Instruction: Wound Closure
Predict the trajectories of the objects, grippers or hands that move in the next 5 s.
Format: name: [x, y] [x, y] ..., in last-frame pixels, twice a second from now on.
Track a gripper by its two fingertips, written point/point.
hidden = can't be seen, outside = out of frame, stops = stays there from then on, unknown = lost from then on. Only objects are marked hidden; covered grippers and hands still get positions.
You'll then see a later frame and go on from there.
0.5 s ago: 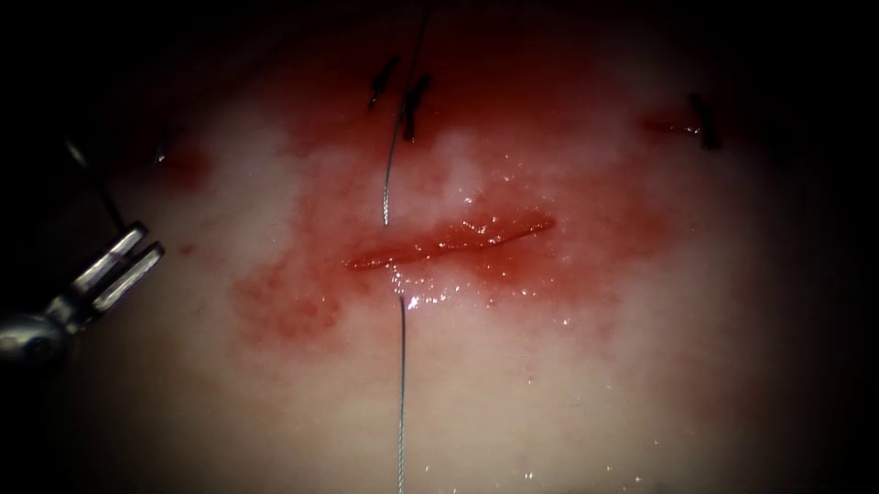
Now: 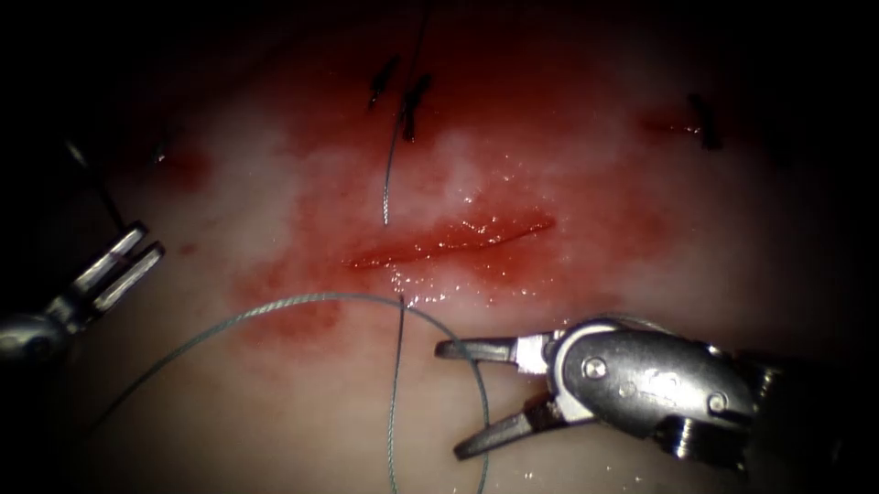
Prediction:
blue-grey suture thread: [398, 360] [402, 343] [405, 327] [408, 310] [408, 310] [412, 312] [394, 324] [408, 327] [407, 321] [407, 315] [408, 313]
right gripper: [437, 350]/[456, 451] [530, 330]/[551, 433] [623, 311]/[646, 415] [716, 291]/[740, 397] [516, 294]/[533, 379] [441, 237]/[444, 317] [391, 244]/[396, 322] [400, 273]/[407, 350] [391, 294]/[393, 349] [381, 314]/[380, 348] [385, 331]/[383, 354]

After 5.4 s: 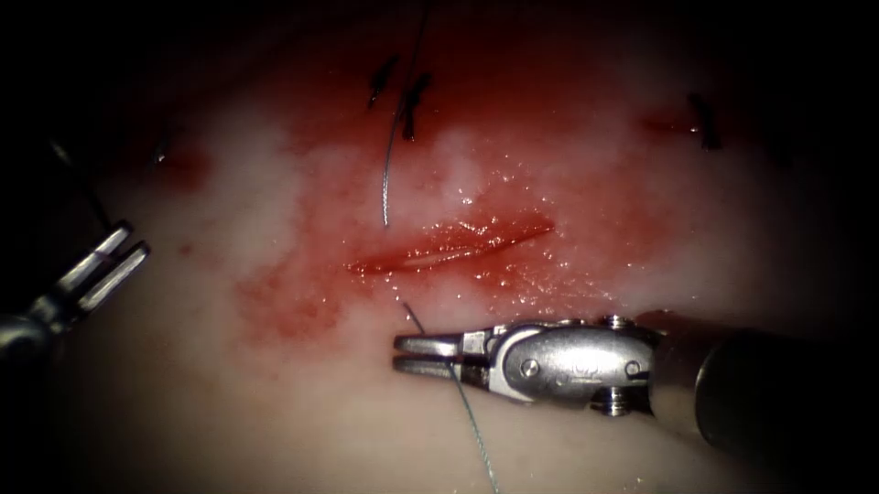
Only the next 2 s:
right gripper: [394, 342]/[394, 362] [402, 395]/[402, 414] outside outside outside

